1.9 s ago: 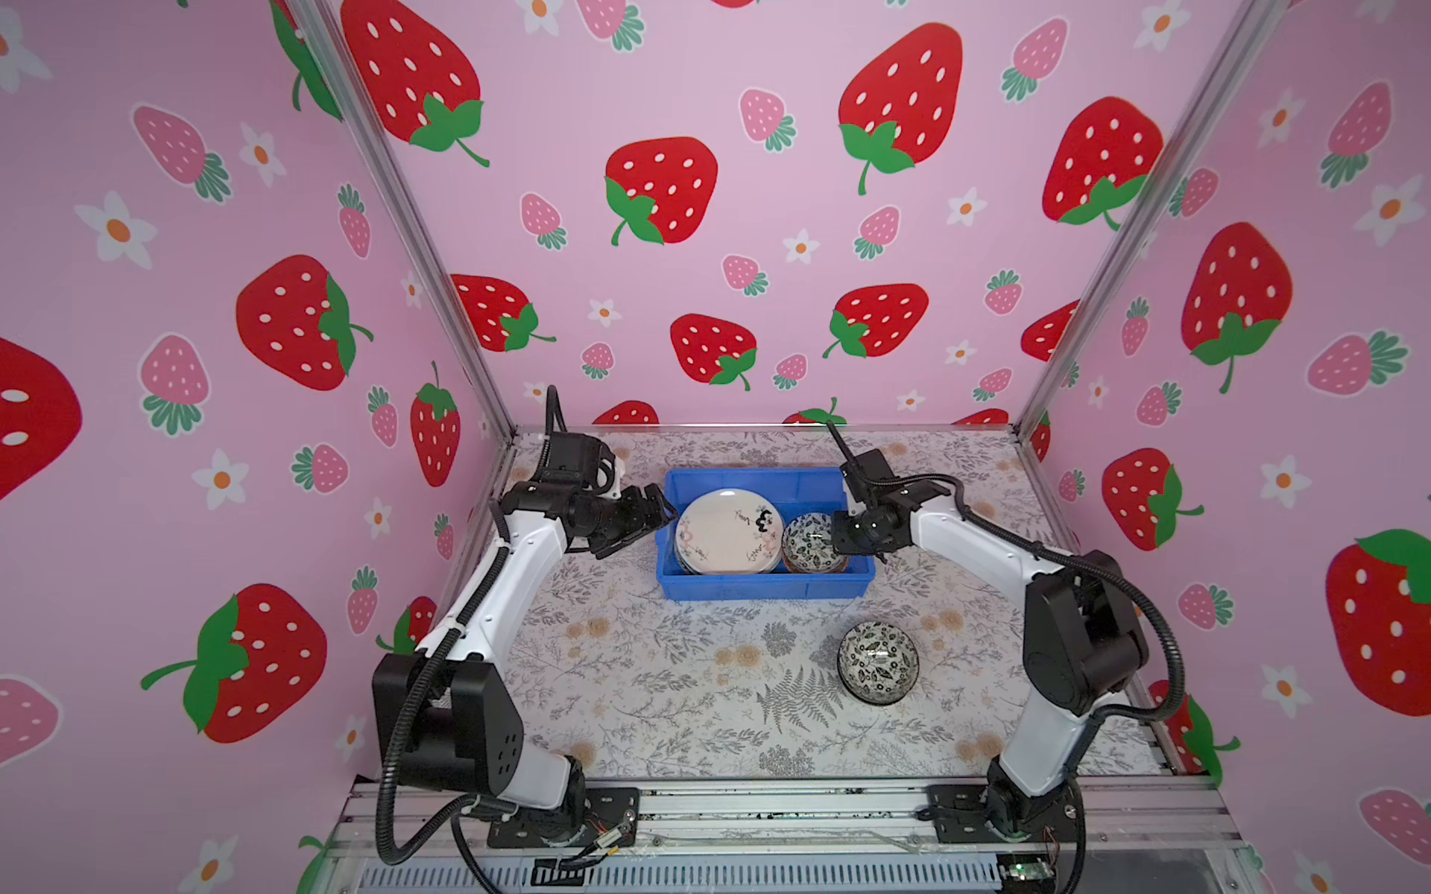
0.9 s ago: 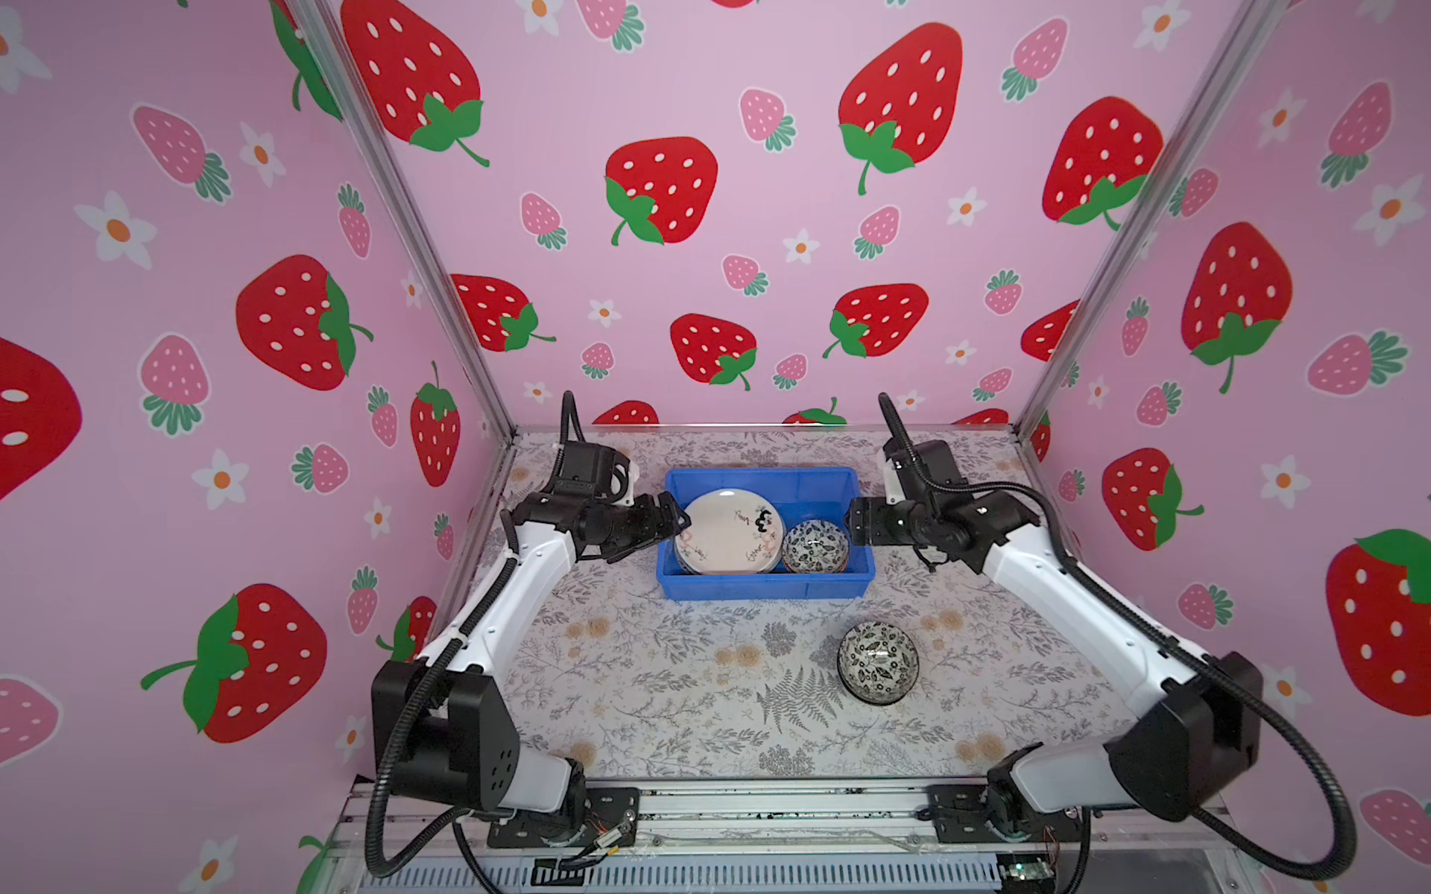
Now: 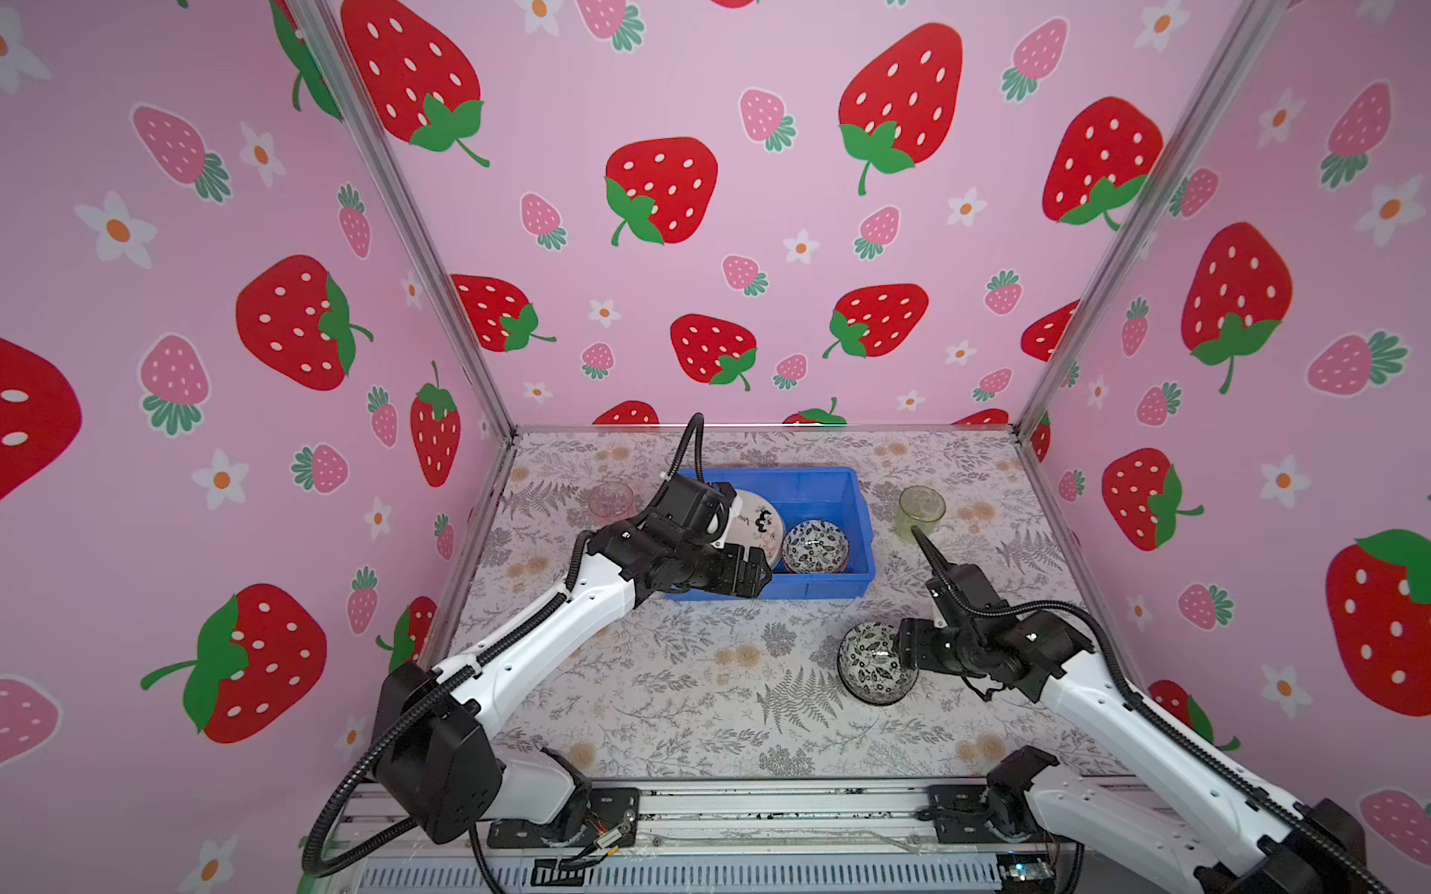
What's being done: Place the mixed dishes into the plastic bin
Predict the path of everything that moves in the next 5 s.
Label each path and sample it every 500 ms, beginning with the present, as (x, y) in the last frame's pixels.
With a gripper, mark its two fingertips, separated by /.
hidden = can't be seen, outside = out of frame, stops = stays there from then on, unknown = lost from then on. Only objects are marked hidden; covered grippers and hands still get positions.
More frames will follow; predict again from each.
black-and-white leaf-patterned bowl: (879, 659) (878, 659) (874, 659) (872, 657) (868, 643) (860, 631) (847, 624) (834, 618) (827, 617) stops
robot's left gripper: (719, 567)/(768, 574) (718, 576)/(767, 582) (721, 578)/(769, 583) (722, 578)/(770, 584) (729, 579)/(777, 584) (737, 584)/(786, 589) (765, 618)/(817, 625) (767, 621)/(812, 625) (771, 622)/(805, 625) (784, 621)/(795, 622) (787, 616)/(790, 616)
robot's right gripper: (896, 644)/(936, 653) (892, 651)/(912, 656) (902, 654)/(911, 656) (909, 659)/(911, 659) (907, 647)/(909, 647) (899, 630)/(901, 631) (884, 622)/(886, 622) (862, 614)/(864, 614) stops

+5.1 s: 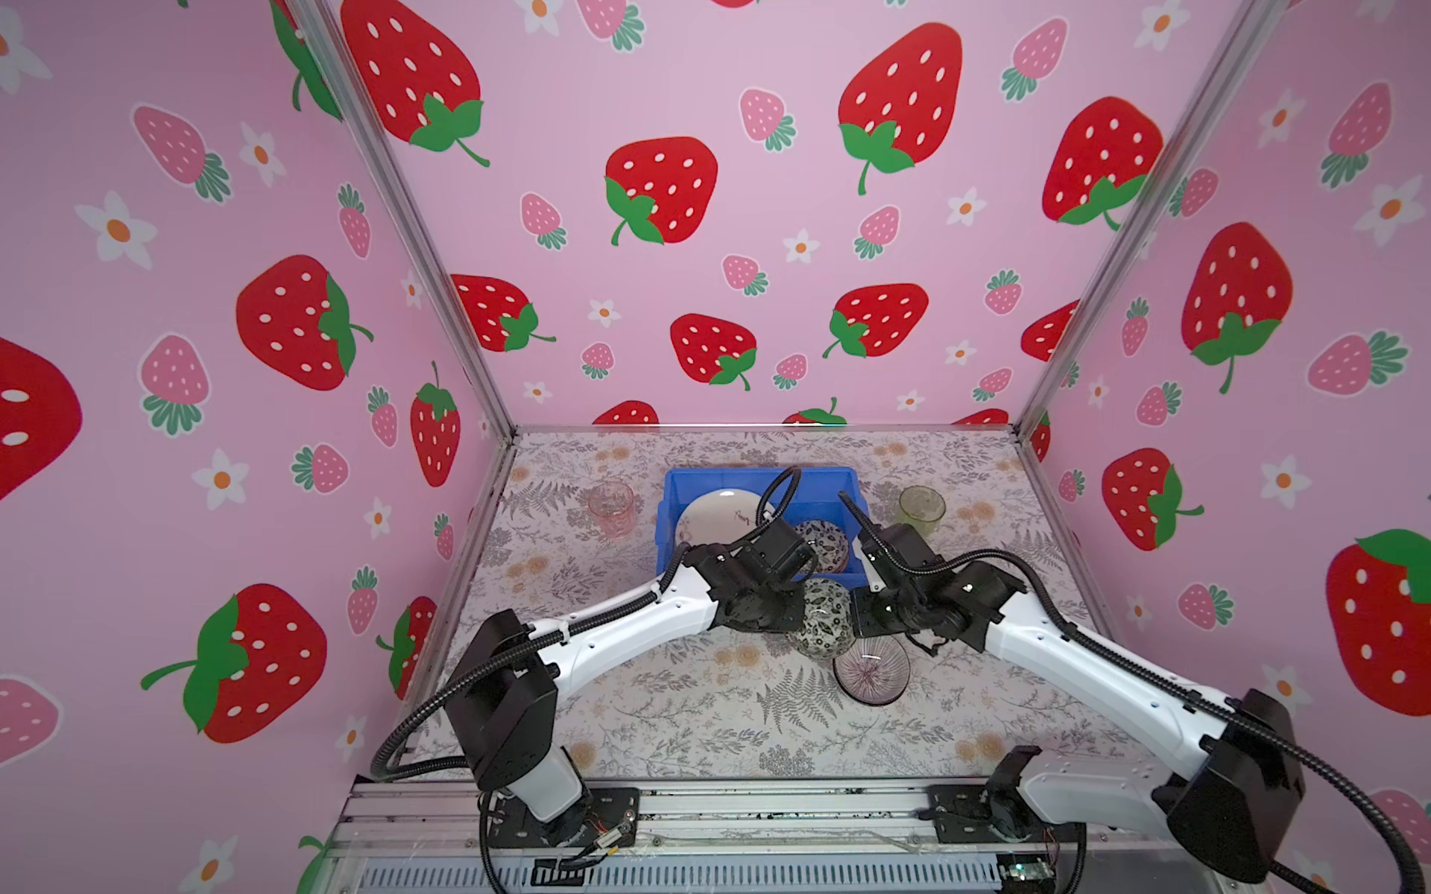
black-and-white leaf-patterned bowl: (818, 617) (814, 615) (814, 615) (821, 586) (820, 555) (823, 537) stops
robot's left gripper: (785, 617)/(789, 617) (780, 614)/(783, 614) (780, 614)/(783, 615) (787, 603)/(790, 603) (785, 554)/(788, 554) (792, 537)/(794, 537) (788, 542)/(791, 541) (783, 541)/(786, 541) (784, 544)/(791, 543) (781, 540)/(817, 536) (764, 504)/(816, 505)
robot's right gripper: (852, 614)/(854, 614) (846, 611)/(847, 611) (841, 606)/(847, 605) (837, 582)/(865, 582) (901, 596)/(936, 601) (924, 623)/(964, 633) (923, 632)/(963, 642) (923, 639)/(964, 650) (924, 643)/(965, 655) (919, 650)/(960, 662) (899, 663)/(939, 673)

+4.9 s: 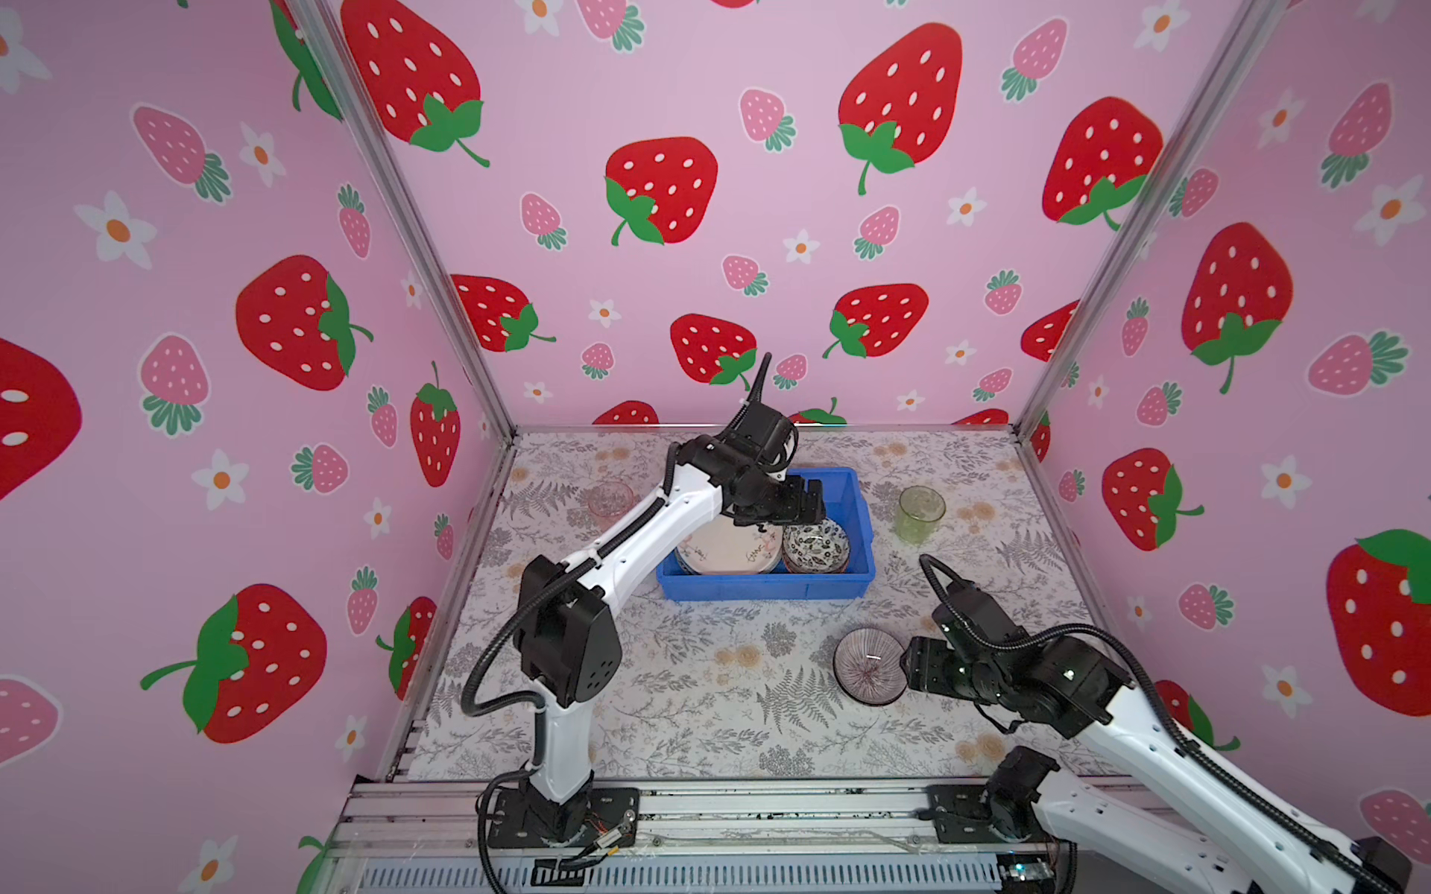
robot's left gripper: (771, 514)/(821, 512) (726, 534)/(780, 544) (728, 530)/(781, 539) (730, 533)/(783, 542) (730, 534)/(783, 544) (731, 540)/(783, 549) (732, 540)/(784, 549) (732, 540)/(785, 548) (739, 552)/(792, 555) (776, 589)/(832, 599) (798, 626)/(837, 634)
robot's right gripper: (903, 661)/(944, 671) (893, 668)/(921, 673) (898, 671)/(915, 675) (900, 670)/(911, 672) (901, 665)/(907, 666) (903, 662)/(912, 663) (902, 661)/(912, 663) (905, 658)/(907, 658) (908, 653)/(910, 653) (906, 641)/(908, 642) (899, 631)/(901, 631)

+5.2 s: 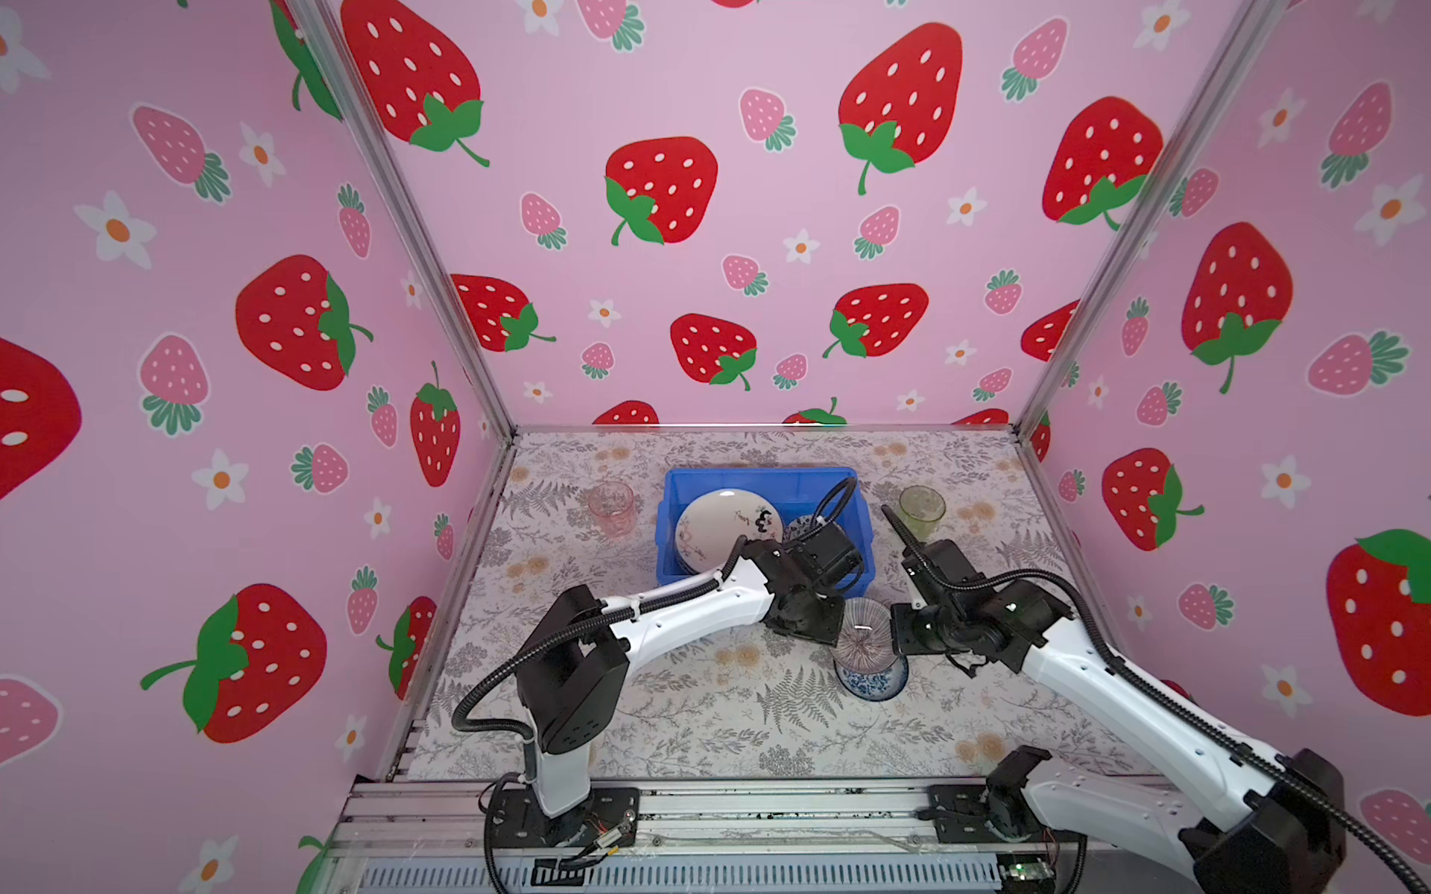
pink striped bowl: (865, 637) (860, 634) (856, 630) (845, 607) (834, 584) (813, 538) stops
robot's left gripper: (806, 626)/(834, 632) (823, 625)/(828, 626) (821, 627)/(830, 629) (820, 627)/(824, 628) (804, 588)/(807, 589) (780, 532)/(784, 532) (789, 532)/(793, 532) (787, 533)/(791, 533) (784, 533)/(795, 533) (777, 531)/(823, 531) (742, 520)/(793, 523)
robot's right gripper: (897, 632)/(899, 632) (892, 632)/(894, 632) (889, 627)/(890, 627) (883, 625)/(895, 626) (877, 609)/(907, 612) (868, 618)/(919, 625) (868, 621)/(918, 628) (868, 621)/(918, 628) (867, 624)/(918, 630) (872, 627)/(925, 634) (874, 660)/(928, 668)

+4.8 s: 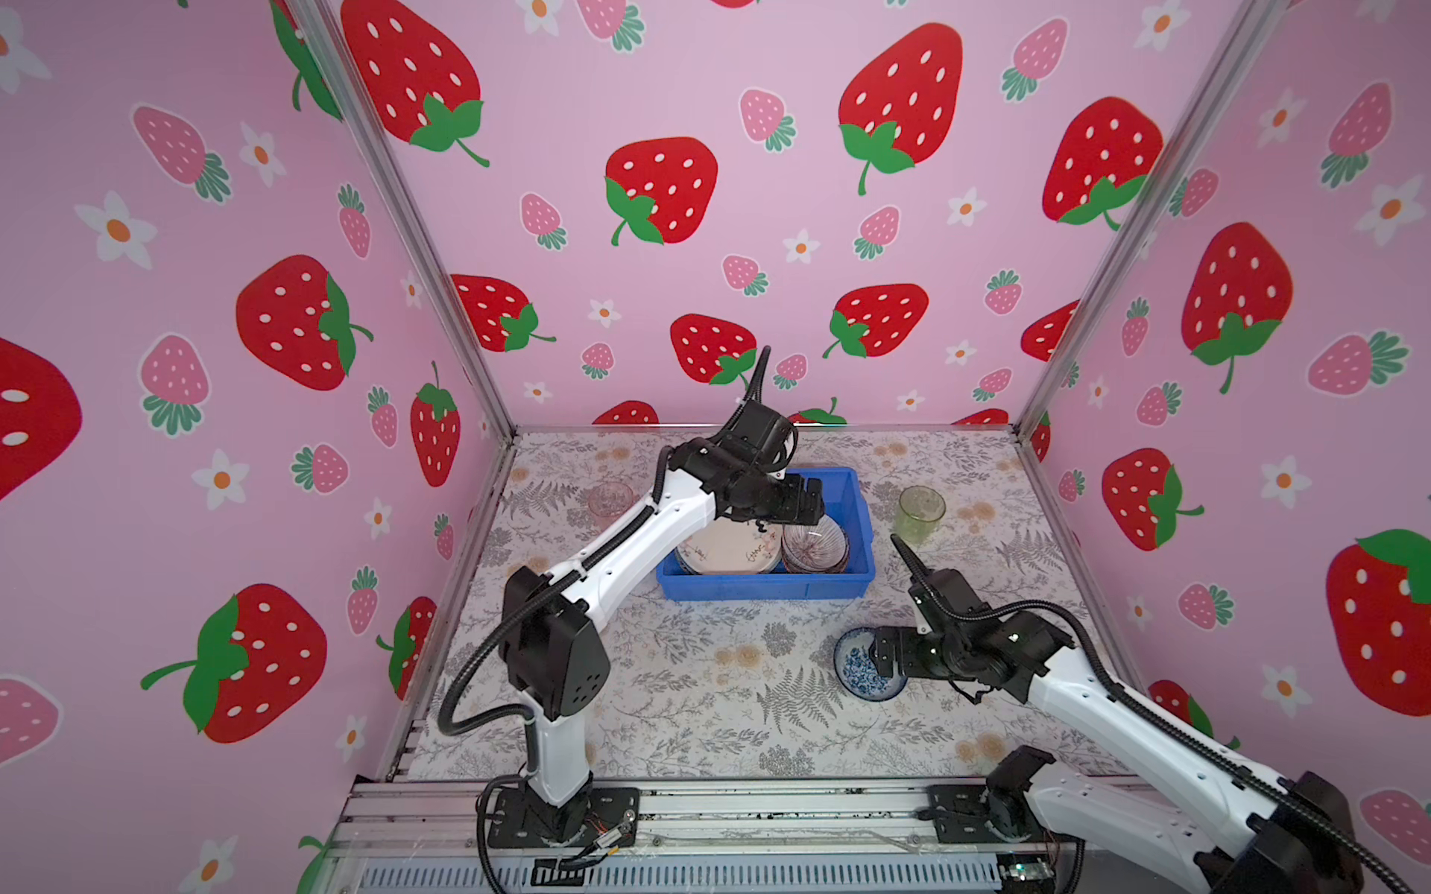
blue floral bowl: (872, 664) (870, 664) (866, 664) (861, 648) (850, 627) (827, 620) (816, 621) (810, 621) (806, 623) (778, 600) (782, 568)
robot's left gripper: (767, 508)/(818, 510) (732, 534)/(784, 539) (737, 532)/(788, 534) (737, 536)/(790, 536) (745, 605)/(803, 606) (757, 617)/(801, 617) (769, 615)/(788, 615) (773, 614)/(779, 614) (769, 618)/(773, 618) (743, 601)/(747, 601) (745, 554)/(749, 554)
robot's right gripper: (873, 652)/(928, 660) (882, 674)/(909, 678) (888, 675)/(897, 676) (893, 665)/(896, 665) (876, 624)/(879, 624) (847, 618)/(851, 618) (834, 615)/(837, 614) (834, 613)/(837, 613) (823, 612)/(833, 611) (829, 588)/(846, 586) (841, 578)/(860, 576)

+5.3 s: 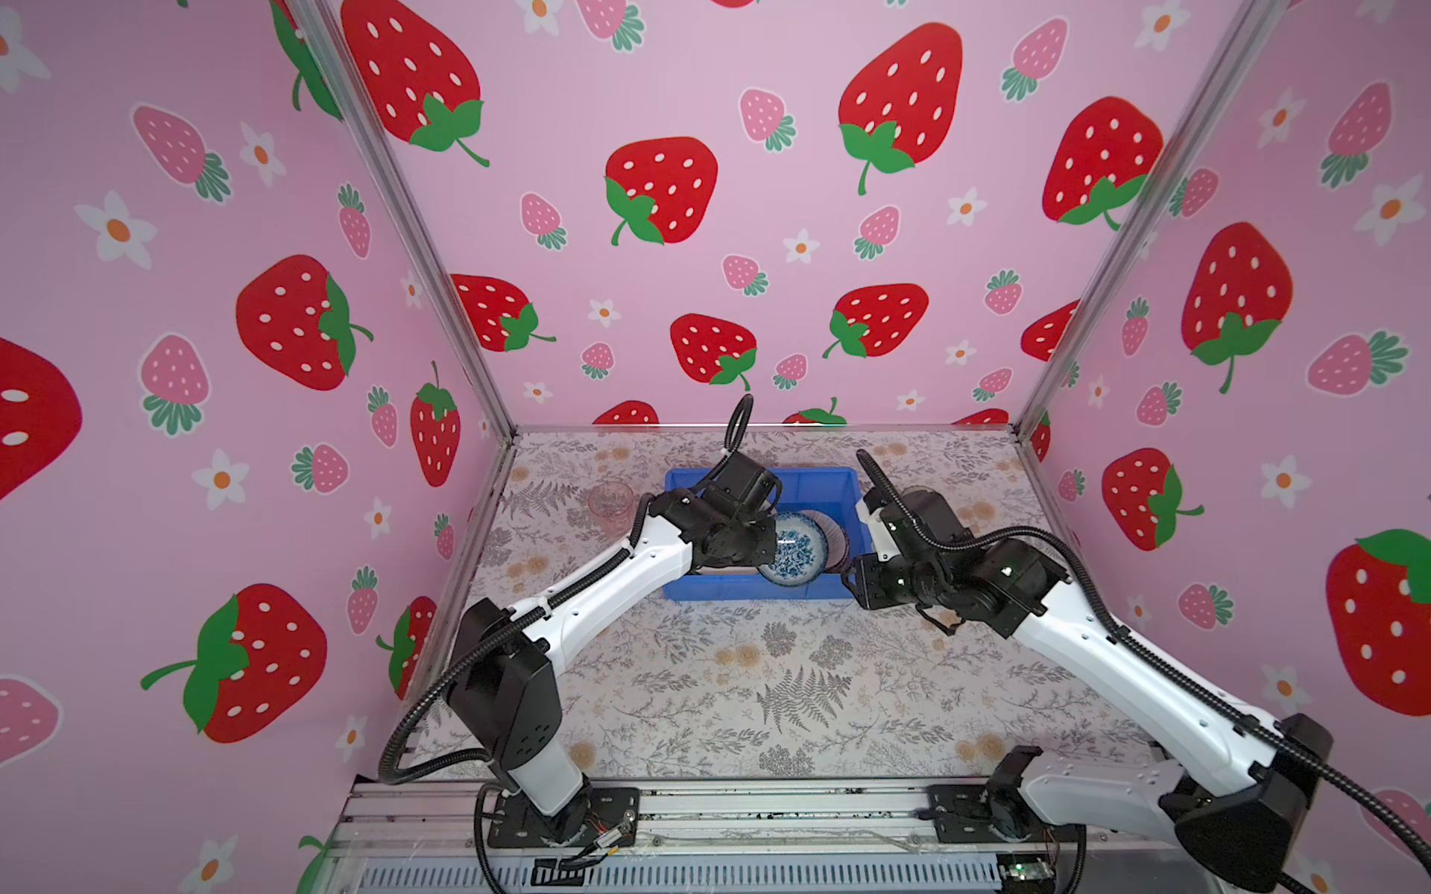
blue floral bowl: (789, 550) (811, 533) stops
robot's left gripper: (756, 546)/(760, 546) (781, 523)/(784, 523) (787, 525)/(790, 525) (787, 527)/(791, 527) (789, 522)/(792, 522) (783, 524)/(792, 525) (774, 521)/(811, 522) (740, 493)/(793, 496) (610, 508)/(666, 500) (579, 517)/(632, 498) (575, 522)/(622, 497)
robot's right gripper: (843, 579)/(862, 577) (856, 580)/(877, 578) (870, 579)/(892, 577) (870, 582)/(892, 581) (869, 585)/(891, 583) (870, 589)/(891, 588) (870, 589)/(892, 588) (861, 587)/(894, 585) (858, 554)/(914, 555) (917, 499)/(968, 511) (929, 503)/(964, 512)

